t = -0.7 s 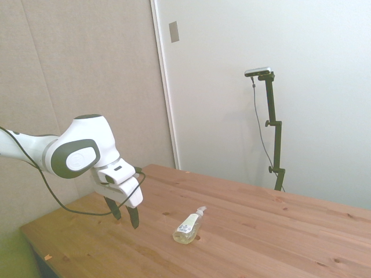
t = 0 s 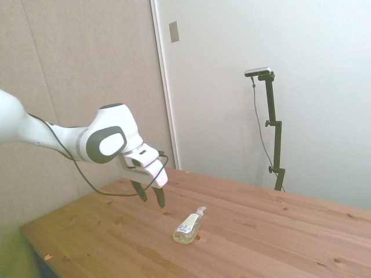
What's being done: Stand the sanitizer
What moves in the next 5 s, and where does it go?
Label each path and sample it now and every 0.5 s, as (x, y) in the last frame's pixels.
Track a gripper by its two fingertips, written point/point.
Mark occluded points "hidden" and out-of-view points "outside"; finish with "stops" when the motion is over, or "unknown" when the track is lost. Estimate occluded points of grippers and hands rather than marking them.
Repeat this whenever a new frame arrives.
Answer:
clear sanitizer pump bottle: (188, 228) (188, 228) (188, 228) (188, 228) (189, 228) (188, 227) (184, 218) (190, 201) (209, 192) (217, 192) (216, 195)
gripper: (166, 204)/(150, 198) (196, 202)/(181, 197) (209, 210)/(194, 204) (212, 214)/(198, 208) (213, 216)/(201, 210) (209, 214)/(204, 211) (205, 210)/(205, 210) (203, 176)/(203, 176) (214, 162)/(214, 162) (223, 173)/(223, 172) (220, 174)/(220, 174)

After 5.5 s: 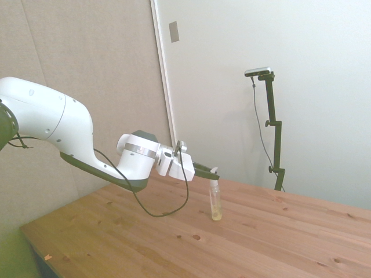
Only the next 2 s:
gripper: (215, 175)/(215, 174) (210, 182)/(206, 175) (196, 188)/(189, 180) (187, 200)/(174, 194) (163, 206)/(147, 200)

